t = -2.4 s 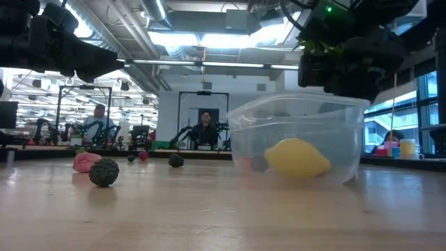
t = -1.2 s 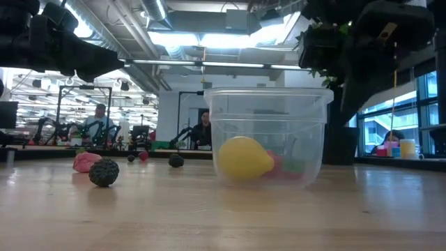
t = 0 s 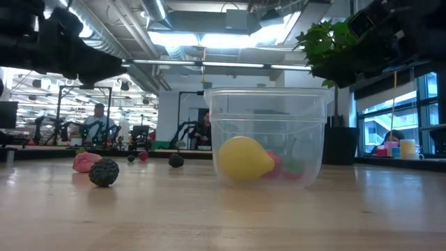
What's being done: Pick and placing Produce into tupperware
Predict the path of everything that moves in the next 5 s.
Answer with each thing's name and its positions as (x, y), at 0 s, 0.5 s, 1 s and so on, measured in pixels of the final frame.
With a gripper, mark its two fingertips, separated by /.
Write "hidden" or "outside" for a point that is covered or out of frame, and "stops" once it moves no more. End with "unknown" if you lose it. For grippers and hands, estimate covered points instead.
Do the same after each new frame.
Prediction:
blackberry: (176, 160) (176, 160) (176, 160) (176, 160) (176, 160) (176, 160) (191, 145) (215, 119) (240, 94) (249, 104) hidden
robot's left gripper: (128, 71)/(123, 64) (156, 93)/(154, 89) (182, 126)/(183, 125) (185, 147)/(184, 148) (180, 163)/(178, 167) (180, 163)/(179, 166) (180, 161)/(180, 163) (218, 89)/(218, 87) (249, 84)/(247, 82) (250, 118)/(248, 118) (250, 117)/(246, 116)
robot's right gripper: (322, 70)/(312, 78) (318, 67)/(309, 75) (319, 73)/(310, 80) (321, 80)/(312, 87) (321, 80)/(312, 87) (321, 80)/(312, 87) (321, 80)/(312, 87) (321, 81)/(313, 88) (323, 87)/(315, 94) (326, 94)/(317, 100) (326, 94)/(317, 101)

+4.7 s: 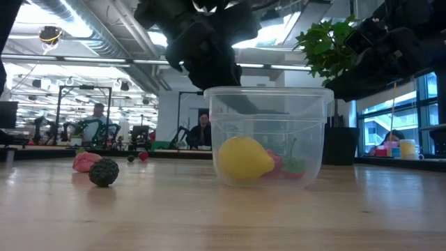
pink fruit: (87, 162) (87, 162) (87, 162) (87, 162) (87, 162) (83, 162) (83, 162) (123, 133) (164, 104) (202, 82) (231, 83)
robot's left gripper: (251, 115)/(249, 114) (246, 115)/(241, 114) (185, 69)/(175, 63) (122, 116)/(111, 115) (107, 144)/(99, 144) (97, 160)/(90, 161) (94, 161)/(87, 162) (88, 170)/(82, 173) (136, 137)/(133, 136) (212, 81)/(211, 79) (248, 59)/(247, 56)

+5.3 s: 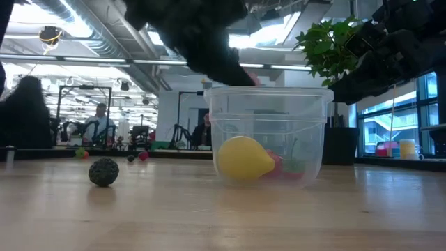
pink fruit: (248, 83) (250, 107) (250, 107) (250, 107) hidden hidden hidden hidden hidden hidden hidden
robot's left gripper: (256, 92)/(254, 90) (258, 117)/(256, 116) (258, 117)/(256, 116) (258, 117)/(256, 117) (258, 107)/(254, 104) (201, 56)/(189, 45) (152, 73)/(125, 61) (142, 126)/(112, 121) (134, 149)/(101, 146) (129, 164)/(95, 164) (124, 172)/(89, 172)

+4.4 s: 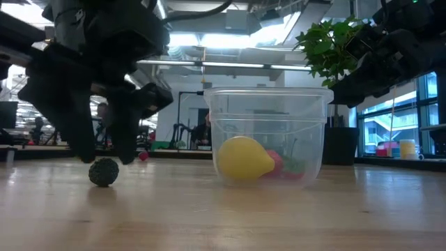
blackberry: (104, 172) (104, 172) (106, 173) (113, 165) (165, 111) (211, 83) (236, 89) (253, 101) hidden hidden hidden
robot's left gripper: (129, 162)/(94, 162) (126, 170)/(90, 170) (121, 182)/(93, 183) (122, 184)/(101, 184) (176, 117)/(169, 116) (231, 57)/(228, 54) (250, 70)/(248, 69) (259, 112)/(257, 113) (254, 119)/(252, 120) stops

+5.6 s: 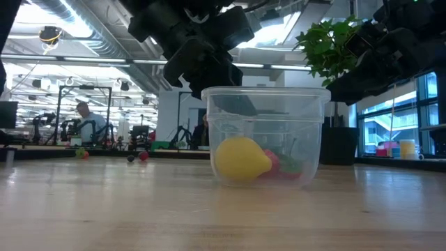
robot's left gripper: (256, 118)/(253, 119) (232, 82)/(226, 79) (126, 83)/(110, 75) (47, 96)/(18, 83) outside outside outside outside outside outside (176, 38)/(176, 38)
robot's right gripper: (327, 96)/(318, 103) (327, 97)/(319, 104) (328, 99)/(319, 106) (328, 98)/(319, 105) (325, 92)/(317, 99) (325, 92)/(317, 99) (322, 85)/(314, 93) stops

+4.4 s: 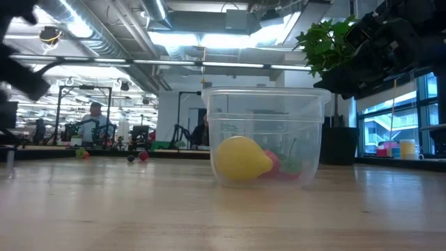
dark cherry: hidden (76, 97) (233, 68) (256, 123) (256, 147) (257, 151) hidden hidden hidden hidden hidden
robot's left gripper: outside (132, 64)/(132, 64) (254, 34)/(254, 34) (273, 91)/(273, 91) (275, 115)/(275, 115) (276, 115)/(276, 115) (276, 115)/(276, 114) (260, 88)/(257, 83) (162, 67)/(150, 55) (74, 108)/(55, 89) outside

